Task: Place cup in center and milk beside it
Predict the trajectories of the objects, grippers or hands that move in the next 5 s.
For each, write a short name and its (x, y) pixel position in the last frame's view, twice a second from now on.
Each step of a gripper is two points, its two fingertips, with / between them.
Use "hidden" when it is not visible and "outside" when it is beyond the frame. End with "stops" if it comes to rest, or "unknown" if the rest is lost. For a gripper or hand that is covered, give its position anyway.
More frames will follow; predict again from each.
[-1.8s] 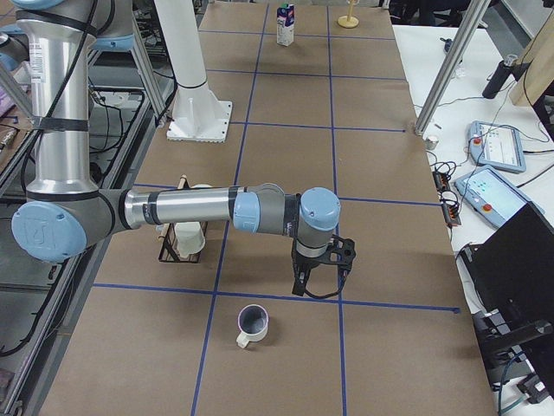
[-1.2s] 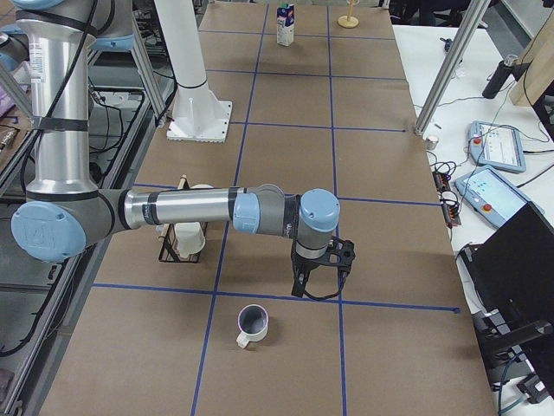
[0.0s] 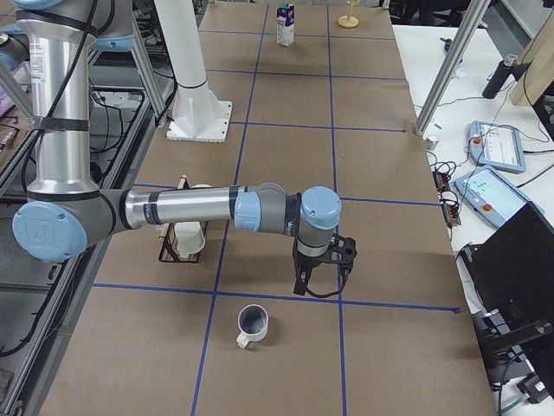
white mug with dark interior: (253, 326) (253, 326) (253, 326) (253, 326) (253, 326) (253, 326) (253, 326) (255, 324) (289, 298) (323, 272) (346, 217)
robot's right gripper: (306, 260)/(300, 289) (310, 260)/(305, 290) (307, 264)/(303, 294) (296, 273)/(297, 303) (270, 299)/(271, 332) (264, 320)/(265, 353) (257, 321)/(258, 355) (253, 323)/(254, 352) (264, 330)/(264, 332) (313, 299)/(313, 300) (367, 215)/(367, 217)

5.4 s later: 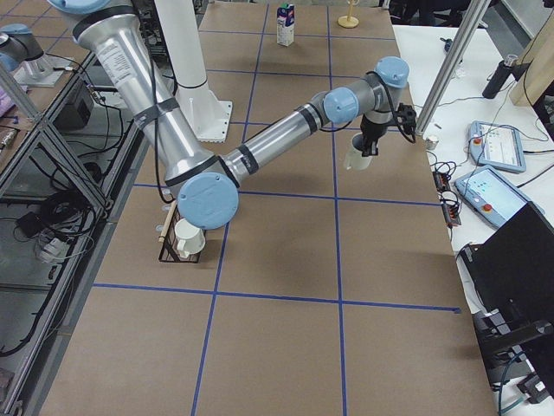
white mug with dark interior: (358, 153) (336, 121) (333, 118) (332, 120) (332, 121) stops
robot's left gripper: outside outside outside outside outside outside outside outside outside/(291, 2) outside/(288, 2) outside/(286, 5)
robot's right gripper: (362, 149)/(362, 150) (339, 118)/(339, 119) (333, 116)/(333, 116) (333, 119)/(333, 119) (333, 119)/(334, 123) (344, 101)/(344, 117) (353, 105)/(352, 124) (351, 115)/(349, 134) (349, 118)/(347, 137) (348, 120)/(346, 139) (348, 122)/(346, 141)

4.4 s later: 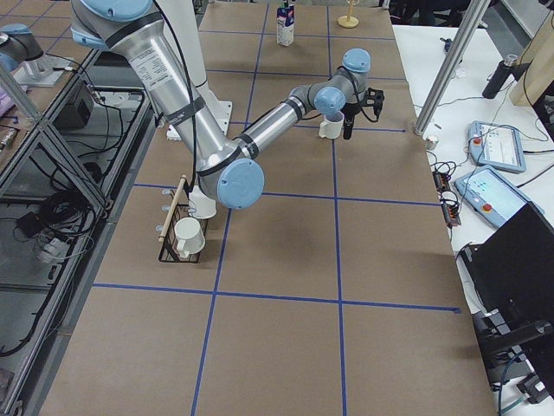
blue and white milk carton: (286, 25) (286, 25) (286, 25) (286, 25) (286, 25) (298, 28) (312, 31) (324, 43) (330, 68) (333, 84) (334, 96)
robot's left gripper: outside/(288, 2) outside/(286, 5) (292, 1)/(285, 7) (291, 3)/(284, 9) (290, 7)/(286, 10) (294, 5)/(290, 8) (318, 1)/(315, 5) (329, 23)/(329, 28) (336, 52)/(337, 57) (336, 75)/(337, 80) (336, 80)/(337, 86)
robot's right gripper: (348, 119)/(346, 138) (348, 122)/(346, 141) (347, 125)/(345, 144) (346, 127)/(344, 146) (345, 128)/(343, 146) (345, 127)/(343, 146) (344, 128)/(342, 147) stops

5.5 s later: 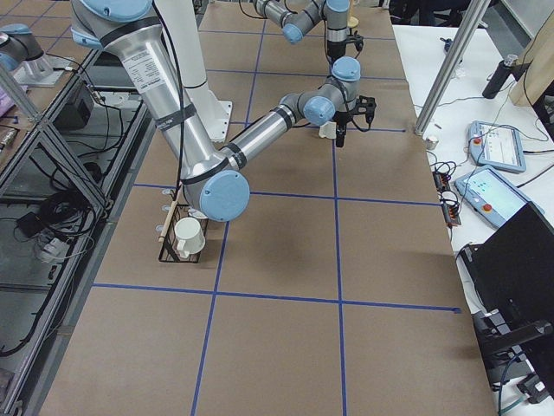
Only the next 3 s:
robot's left gripper: (336, 75)/(338, 85) (341, 47)/(342, 56) (339, 3)/(341, 11) outside/(319, 1) outside stops
robot's right gripper: (341, 126)/(339, 146) (348, 128)/(346, 148) (346, 161)/(345, 183) (323, 209)/(318, 232) (320, 246)/(313, 271) (315, 268)/(310, 297) (315, 268)/(310, 299)

